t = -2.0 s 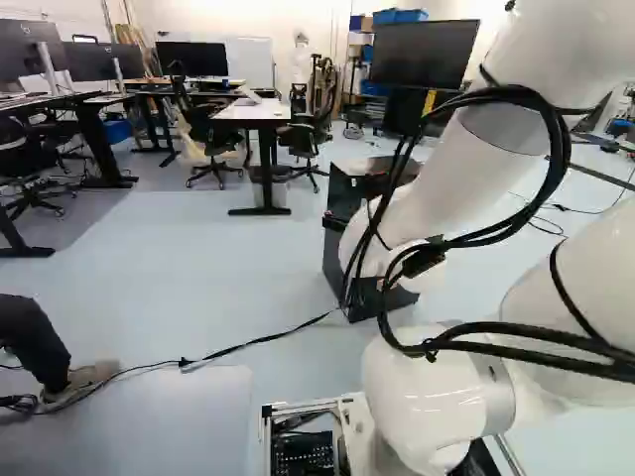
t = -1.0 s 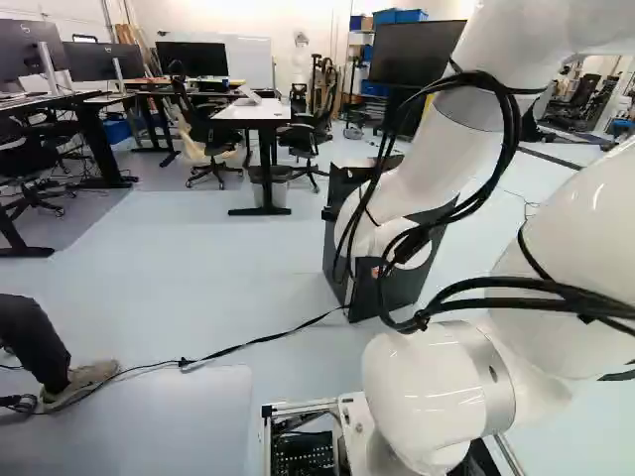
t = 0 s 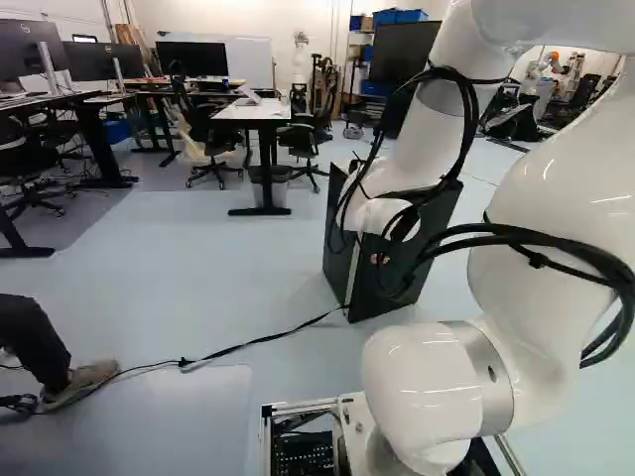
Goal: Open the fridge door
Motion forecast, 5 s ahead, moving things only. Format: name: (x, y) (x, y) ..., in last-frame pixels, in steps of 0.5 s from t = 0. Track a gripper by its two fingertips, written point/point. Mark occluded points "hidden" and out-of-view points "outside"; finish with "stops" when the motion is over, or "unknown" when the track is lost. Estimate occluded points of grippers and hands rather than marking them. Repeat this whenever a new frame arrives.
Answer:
black mini fridge door: (398, 253) (398, 253) (398, 253) (399, 254) (402, 255) (405, 257) (413, 260) (428, 265) (442, 269) (450, 270) (457, 271)
black cable: (189, 362) (189, 362) (189, 362) (189, 362) (190, 362) (191, 362) (194, 362) (199, 363) (204, 365) (208, 365) (215, 366)
robot gripper: (349, 205)/(375, 200) (355, 204)/(378, 199) (361, 202)/(382, 197) (367, 202)/(386, 197) (373, 203)/(391, 198) (379, 204)/(396, 199) (394, 208)/(412, 202) (425, 214)/(443, 208) (450, 220)/(469, 214) (462, 223)/(481, 217) (471, 223)/(490, 217)

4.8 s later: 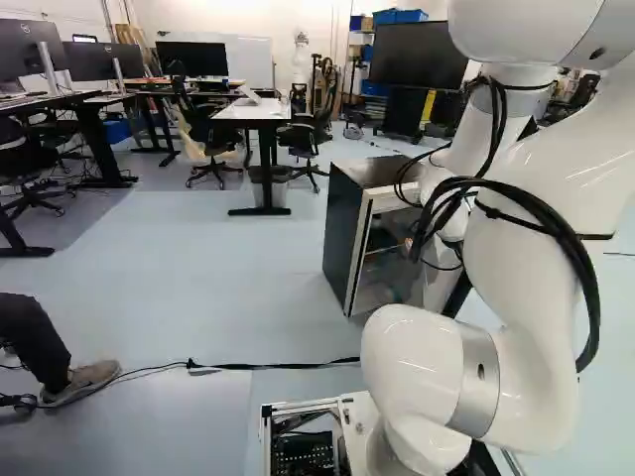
black mini fridge door: (452, 271) (463, 272) (472, 273) (478, 273) (484, 273) (490, 272) stops
black cable: (210, 366) (222, 366) (234, 367) (242, 368) (251, 368) (260, 370) (266, 378) (268, 383) stops
robot gripper: (465, 223)/(484, 217) (480, 224)/(499, 218) (493, 224)/(511, 218) (500, 225)/(519, 219) (508, 226)/(527, 220) (515, 227)/(534, 221) (518, 227)/(537, 222) (509, 223)/(528, 217) (492, 217)/(512, 211) (474, 211)/(495, 205) (455, 208)/(477, 202)

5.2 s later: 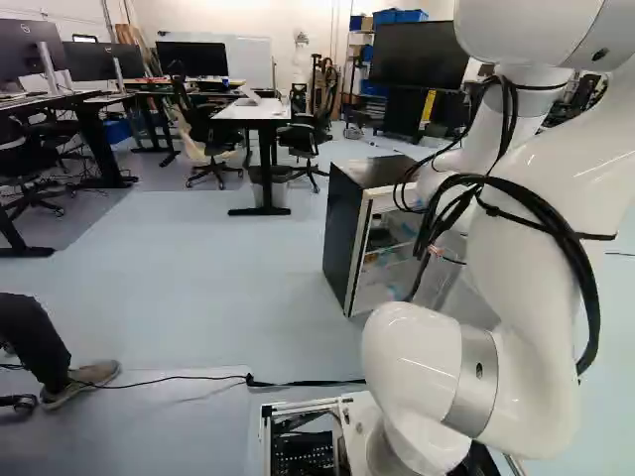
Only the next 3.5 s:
robot gripper: (447, 206)/(469, 200) (440, 205)/(463, 199) (422, 205)/(447, 200) (395, 207)/(423, 201) (368, 211)/(399, 205) (346, 214)/(381, 208) (330, 216)/(367, 210) (325, 218)/(363, 212)

